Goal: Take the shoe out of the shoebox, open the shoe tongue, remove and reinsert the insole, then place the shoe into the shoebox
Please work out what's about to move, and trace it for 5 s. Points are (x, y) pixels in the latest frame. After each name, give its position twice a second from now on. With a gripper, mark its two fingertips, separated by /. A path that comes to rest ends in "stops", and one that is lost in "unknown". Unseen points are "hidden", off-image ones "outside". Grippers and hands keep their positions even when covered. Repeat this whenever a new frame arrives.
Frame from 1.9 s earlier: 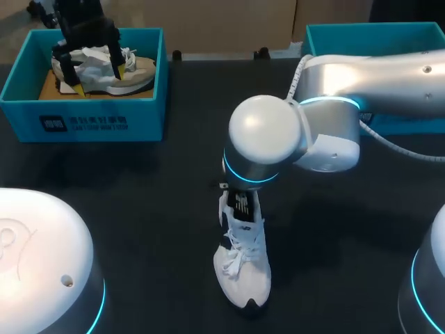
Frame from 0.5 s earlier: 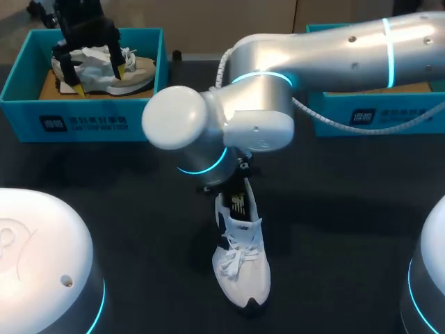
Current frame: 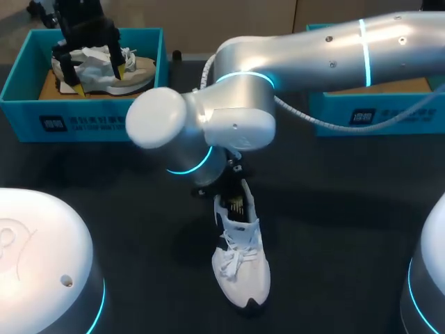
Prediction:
robot's right gripper: (237, 198)/(237, 198) (243, 193)/(243, 193) (241, 198)/(241, 198) (241, 192)/(241, 192) (242, 197)/(242, 197) (243, 206)/(243, 206) (239, 205)/(239, 205) (244, 211)/(244, 211) (227, 220)/(243, 218) (217, 214)/(255, 210) (220, 221)/(259, 219)

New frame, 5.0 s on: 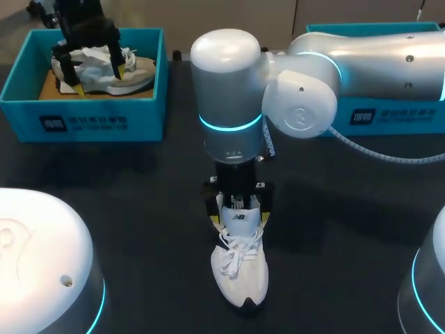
robot's right gripper: (220, 221)/(259, 219) (223, 228)/(264, 226) (223, 245)/(267, 243) (228, 255)/(255, 253) (235, 227)/(244, 226) (233, 224)/(241, 224) (232, 220)/(240, 219) (225, 209)/(234, 207) (217, 200)/(245, 182) (226, 193)/(243, 165) (233, 188)/(231, 158)

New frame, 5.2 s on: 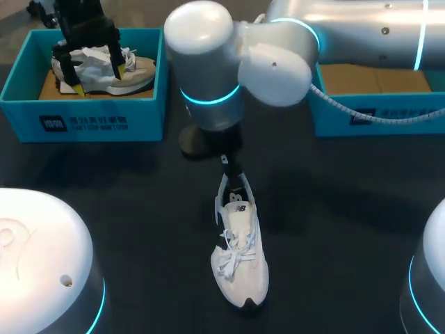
white sneaker: (239, 244) (239, 244) (240, 243) (246, 236) (261, 213) (288, 179) (316, 146) (344, 112) (368, 85) (392, 59) (416, 33)
robot's right gripper: (237, 188)/(228, 158) (240, 189)/(231, 161) (237, 192)/(234, 168) (234, 183)/(234, 178) (252, 154)/(252, 149) (267, 136)/(266, 131) (306, 80)/(305, 75) (316, 64)/(315, 60) (377, 17)/(375, 12) outside outside

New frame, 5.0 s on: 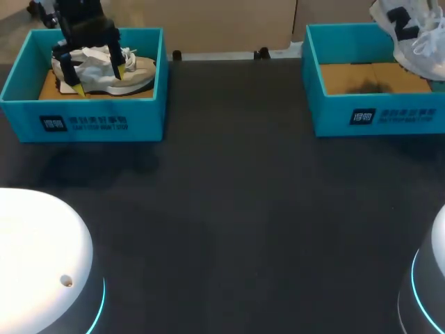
white sneaker: (416, 33) (423, 36) (395, 46) (391, 35) (389, 29) (390, 33) (386, 42) (384, 51) (384, 59) (383, 69) (385, 75)
robot's right gripper: outside outside (415, 11)/(417, 8) (438, 15)/(442, 13) (439, 15)/(444, 14) outside (443, 33)/outside (441, 43)/outside (439, 56)/(444, 55) (436, 63)/(440, 62) (439, 73)/(443, 73)

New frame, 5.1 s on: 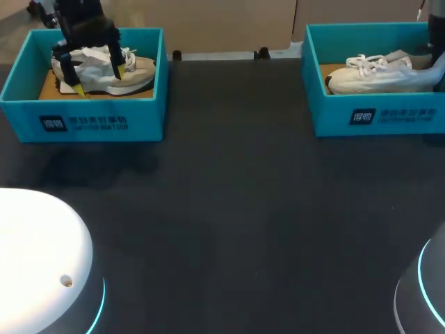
white sneaker: (385, 76) (384, 84) (384, 86) stops
robot's left gripper: (117, 80)/(85, 96) (117, 80)/(85, 96) (117, 80)/(85, 96) (117, 80)/(85, 96) (117, 80)/(85, 96) (117, 80)/(85, 96) (117, 80)/(84, 96) (117, 80)/(85, 96) (117, 80)/(84, 96) (92, 58)/(56, 68) (73, 36)/(38, 44)
robot's right gripper: (439, 76)/(444, 76) (437, 89)/(442, 89) (437, 93)/(442, 93) (434, 100)/(439, 100) (427, 98)/(444, 97) (425, 87)/outside (421, 76)/outside (411, 83)/outside (401, 102)/(439, 104) stops

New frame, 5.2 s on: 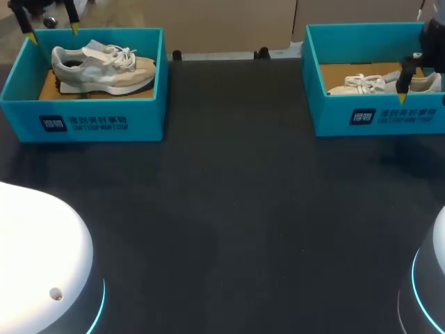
beige and white sneaker: (103, 70) (103, 70) (103, 70) (103, 70) (103, 70) (103, 70) (103, 70) (102, 65) (101, 59) (86, 33) (80, 19)
robot's left gripper: (74, 34)/(39, 42) (70, 40)/(37, 40) (65, 32)/(34, 31) (67, 46)/(36, 44) (71, 59)/(42, 56) (71, 69)/(44, 67) (69, 74)/(50, 72) (62, 75)/(54, 74) (57, 63)/(51, 63) (42, 40)/(35, 40) (32, 25)/(26, 24)

